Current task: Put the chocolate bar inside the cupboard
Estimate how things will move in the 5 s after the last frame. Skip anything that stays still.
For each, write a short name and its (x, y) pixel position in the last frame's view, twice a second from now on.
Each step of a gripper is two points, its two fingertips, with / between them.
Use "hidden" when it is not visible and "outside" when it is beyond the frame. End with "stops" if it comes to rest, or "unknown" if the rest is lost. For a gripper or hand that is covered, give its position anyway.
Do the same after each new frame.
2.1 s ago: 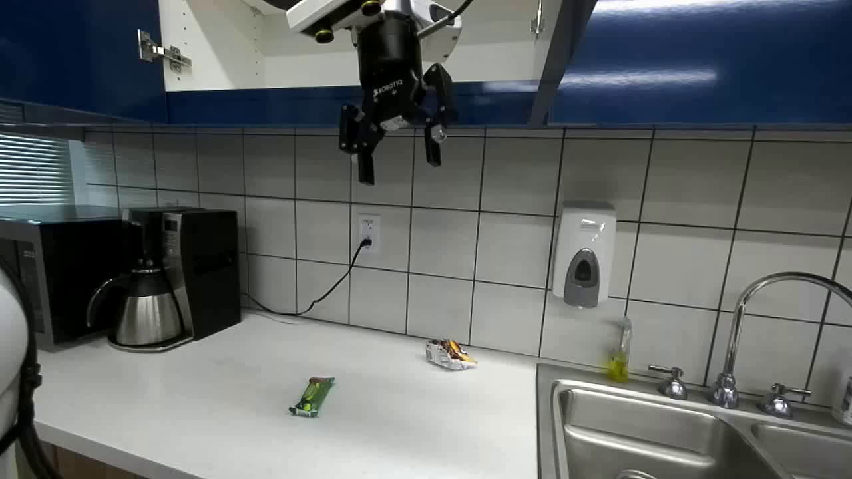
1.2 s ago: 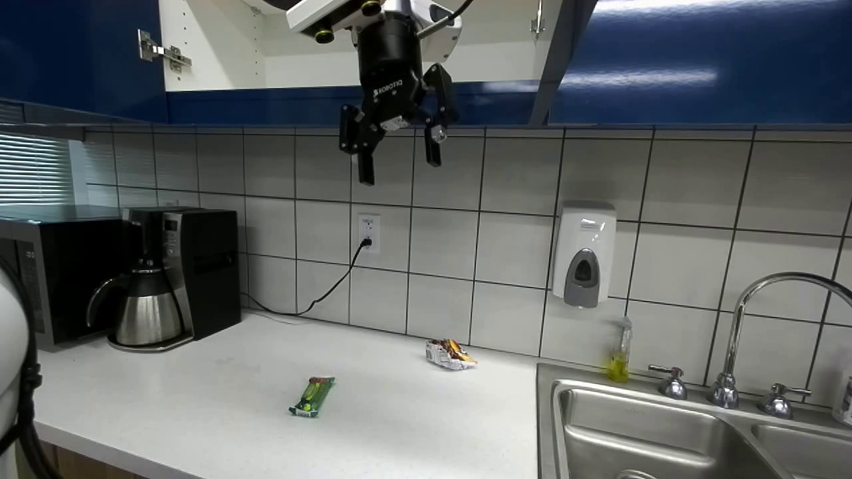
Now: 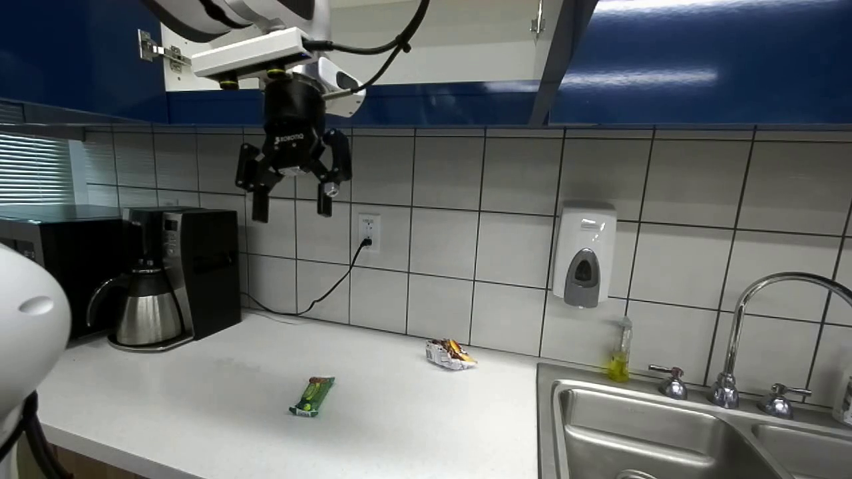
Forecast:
gripper: (327, 216)/(265, 222) (302, 241)/(242, 245) (309, 287)/(252, 289) (309, 339)/(256, 339) (304, 369)/(255, 369) (311, 380)/(267, 379) (318, 381)/(278, 379) (327, 383)/(290, 382) stops

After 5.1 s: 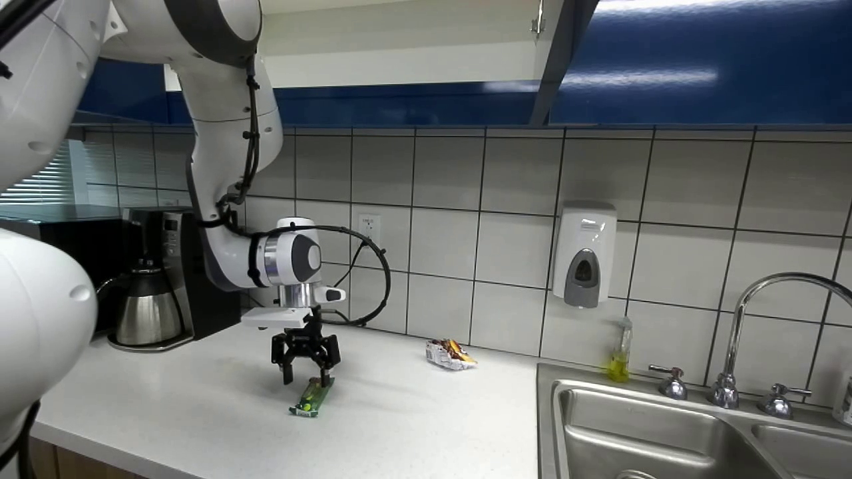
green-wrapped chocolate bar: (313, 397) (313, 397) (313, 397) (313, 397) (313, 397) (311, 398) (311, 392) (310, 376) (310, 366) (304, 366) (294, 370)
gripper: (325, 385)/(289, 384) (324, 389)/(289, 388) (334, 390)/(299, 389) (333, 397)/(298, 396) (326, 401)/(303, 399) (321, 401)/(306, 400) (319, 398)/(303, 397) (320, 379)/(305, 377) (320, 369)/(305, 368) (315, 369)/(299, 368) (307, 374)/(289, 373)

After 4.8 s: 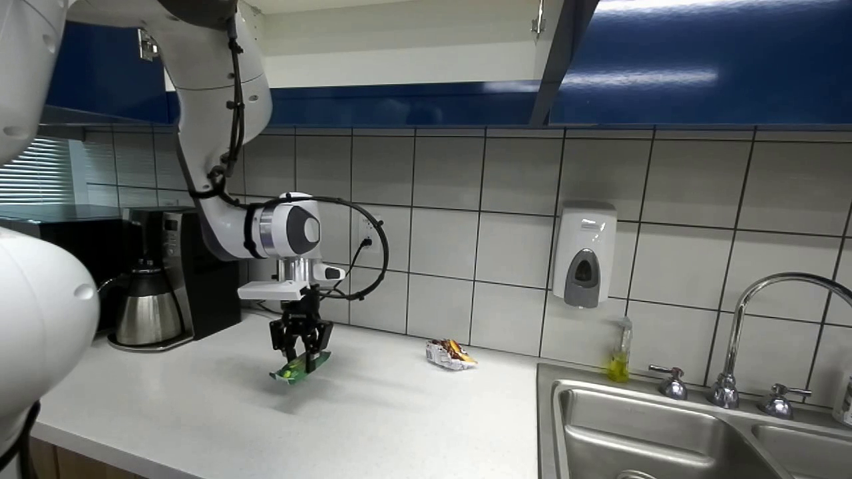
green-wrapped chocolate bar: (300, 367) (287, 374) (273, 375) (266, 355) (257, 333) (248, 305) (245, 272) (242, 241) (236, 212) (231, 178) (227, 145)
gripper: (311, 371)/(294, 370) (300, 379)/(282, 378) (286, 379)/(267, 378) (280, 360)/(260, 359) (270, 337)/(251, 335) (260, 311)/(241, 310) (258, 277)/(239, 277) (259, 246)/(240, 246) (250, 217)/(231, 218) (244, 183)/(224, 183) (243, 150)/(224, 151)

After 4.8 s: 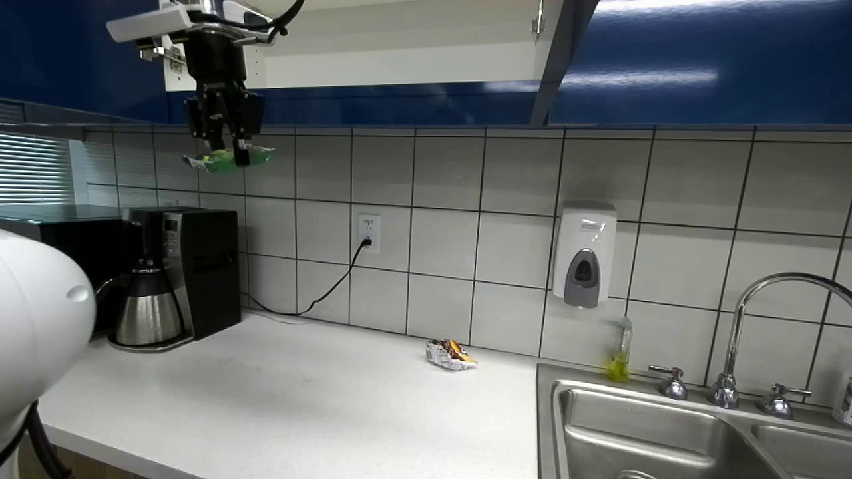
green-wrapped chocolate bar: (229, 158) (225, 125) (220, 91) (229, 83) (237, 75) (242, 66) (247, 57) (258, 60) (270, 67) (281, 74) (288, 81)
gripper: (244, 165)/(225, 166) (240, 119)/(220, 120) (237, 94)/(216, 95) (244, 86)/(225, 86) (249, 85)/(230, 84) (249, 68)/(231, 67) (260, 60)/(242, 59) (269, 57)/(252, 55) (284, 73)/(268, 71) (292, 82)/(277, 79) (301, 86)/(288, 83)

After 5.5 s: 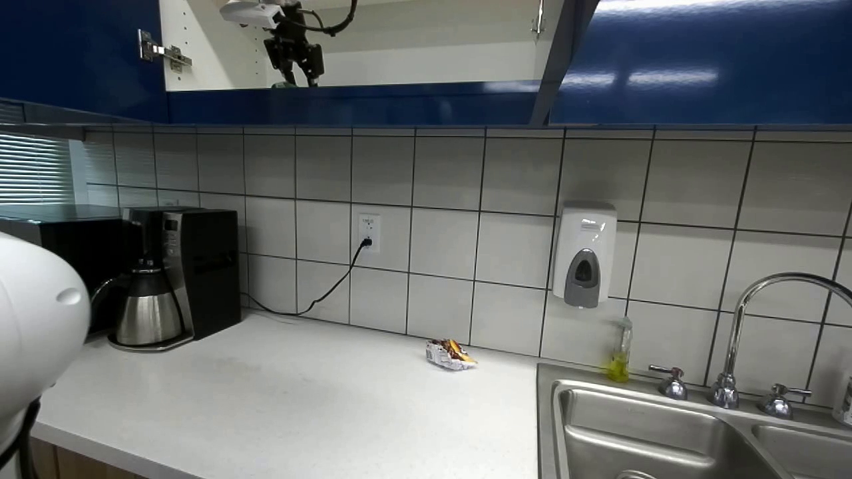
gripper: (315, 94)/(294, 90) (319, 92)/(291, 87) (323, 91)/(294, 86) (323, 90)/(294, 86) (323, 89)/(294, 86) (323, 86)/(293, 83) (322, 83)/(292, 80) (320, 79)/(290, 75) (314, 71)/(283, 68) (304, 75)/(270, 72) (300, 111)/(260, 109)

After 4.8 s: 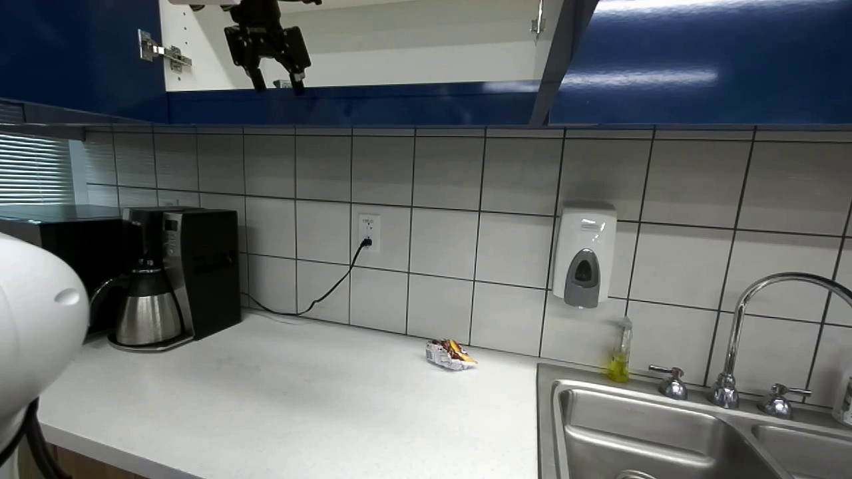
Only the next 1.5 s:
gripper: (301, 95)/(263, 93) (296, 135)/(253, 134) (280, 193)/(234, 192) (263, 239)/(214, 238)

